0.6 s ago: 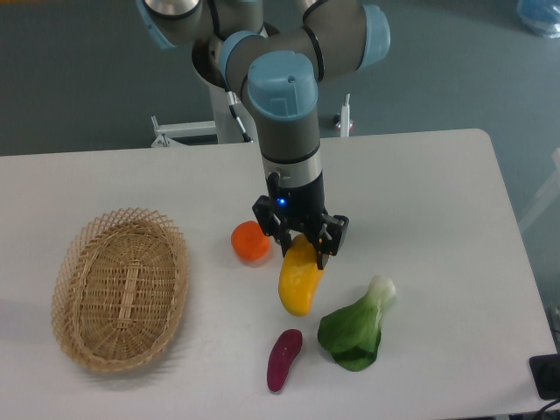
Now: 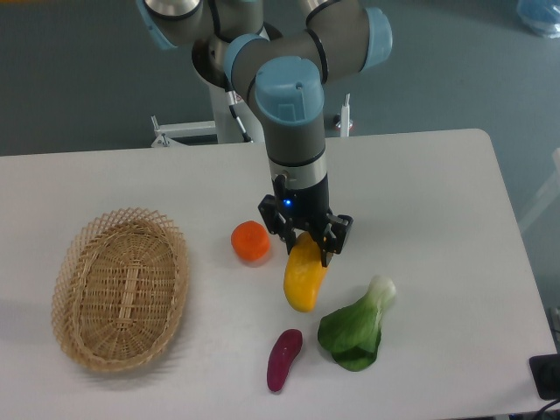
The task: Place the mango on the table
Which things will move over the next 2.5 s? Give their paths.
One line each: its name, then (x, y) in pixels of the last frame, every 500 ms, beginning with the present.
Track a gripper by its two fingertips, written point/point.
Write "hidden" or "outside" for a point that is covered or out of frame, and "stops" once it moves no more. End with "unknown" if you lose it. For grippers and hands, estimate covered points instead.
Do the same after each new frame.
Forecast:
yellow mango: (304, 272) (318, 262) (331, 251) (329, 252) (326, 254) (325, 255)
black robot gripper: (291, 250)/(326, 262) (310, 239)/(338, 255) (329, 228)/(351, 248) (325, 226)/(351, 249) (321, 223)/(352, 250) (318, 221)/(352, 251)

